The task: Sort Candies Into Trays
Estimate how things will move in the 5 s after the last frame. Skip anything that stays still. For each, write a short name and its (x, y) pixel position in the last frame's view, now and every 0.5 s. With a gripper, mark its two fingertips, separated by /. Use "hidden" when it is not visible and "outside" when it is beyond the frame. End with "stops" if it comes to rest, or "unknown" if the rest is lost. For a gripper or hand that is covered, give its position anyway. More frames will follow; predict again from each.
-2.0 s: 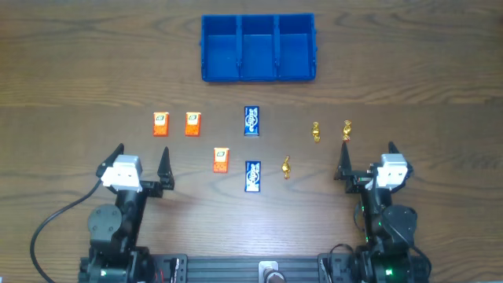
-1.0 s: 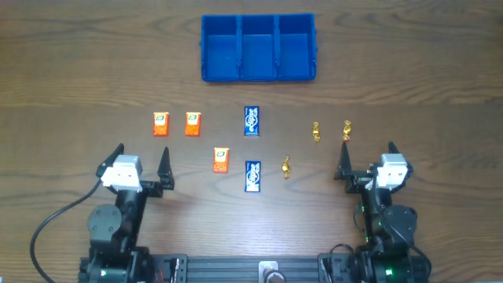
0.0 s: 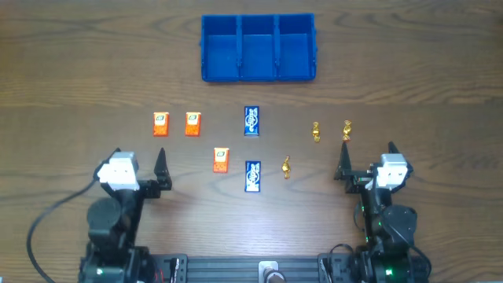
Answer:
orange Tic Tac box: (160, 124) (160, 124) hidden hidden hidden hidden hidden hidden (223, 57) stops
robot's left gripper: (124, 143)/(166, 146) (124, 98)/(164, 98) (144, 106)/(179, 109) (151, 115)/(180, 118) (160, 115)/(171, 116) (162, 62)/(177, 62) (215, 17)/(228, 17) (222, 30)/(234, 30) (201, 27)/(234, 27) (183, 115)/(214, 116) (184, 119)/(212, 120)

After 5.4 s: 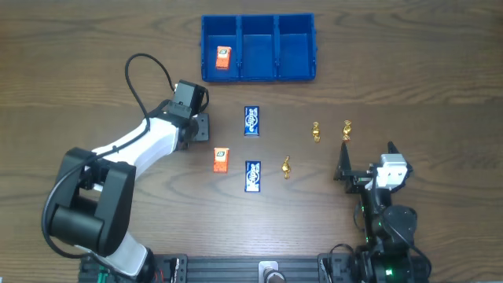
robot's left gripper: (191, 120)/(208, 121) (195, 109)/(206, 109) (217, 14)/(230, 14) (217, 36)/(229, 36) (207, 35)/(239, 34) (221, 106)/(261, 111) (206, 156)/(240, 159) (211, 153)/(243, 155) (216, 154)/(237, 156) (221, 153)/(233, 153) (222, 42)/(237, 40)

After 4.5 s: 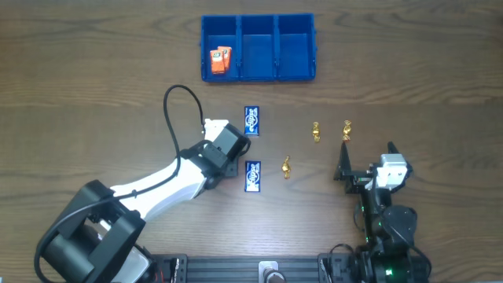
robot's left gripper: (221, 153)/(233, 153) (222, 42)/(237, 40) (218, 35)/(230, 34) (219, 35)/(231, 35) (189, 12)/(227, 10) (111, 10)/(172, 14) (98, 126)/(147, 128) (122, 140)/(165, 144) stops
robot's right gripper: (346, 141)/(389, 141) (346, 141)/(389, 141) (346, 141)/(389, 141) (346, 141)/(389, 141) (346, 141)/(389, 141) (346, 141)/(389, 141) (346, 141)/(389, 141) (346, 141)/(389, 141) (346, 141)/(389, 141) (350, 137)/(392, 138) (314, 133)/(349, 126)

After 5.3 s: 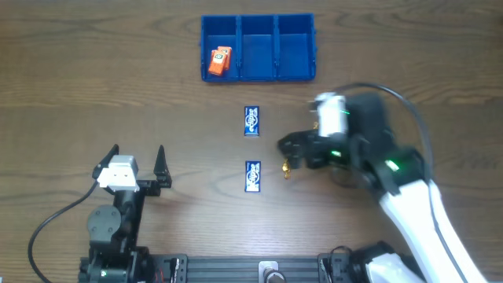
blue Eclipse mint tin: (252, 176) (252, 176) (252, 176) (252, 176) (253, 175) (253, 175) hidden (262, 49) (261, 54) (263, 59) (263, 59)
robot's right gripper: (274, 142)/(310, 136) (239, 172)/(275, 164) (236, 174)/(272, 169) (240, 171)/(266, 169) (246, 169)/(258, 168) (242, 151)/(255, 150) (251, 15)/(265, 15) (251, 27)/(264, 27) (251, 33)/(263, 33) (244, 39)/(281, 37) (236, 104)/(272, 101)

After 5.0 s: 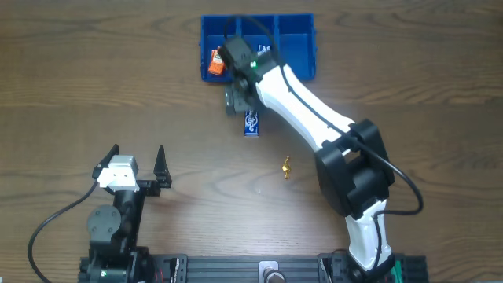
blue Eclipse mint tin: (251, 121) (251, 121) (251, 121) (251, 121) hidden (263, 50) (256, 54) (249, 60) stops
robot's right gripper: (236, 104)/(272, 101) (236, 120)/(267, 117) (246, 119)/(256, 119) (245, 104)/(256, 104) (261, 9)/(274, 9) (258, 34)/(268, 33) (243, 34)/(277, 32) (259, 30)/(304, 28) (275, 140)/(314, 138) (270, 164)/(298, 162) (272, 165)/(295, 164)

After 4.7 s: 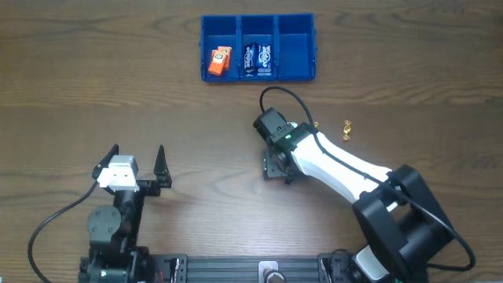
robot's right gripper: (271, 166)/(297, 165) (275, 166)/(296, 165) (278, 166)/(291, 165) (283, 163)/(285, 163) (309, 30)/(312, 30) (300, 34)/(303, 34) (281, 32)/(315, 32) (293, 39)/(333, 39) (302, 123)/(335, 122) (297, 127)/(327, 127) (300, 126)/(326, 126)

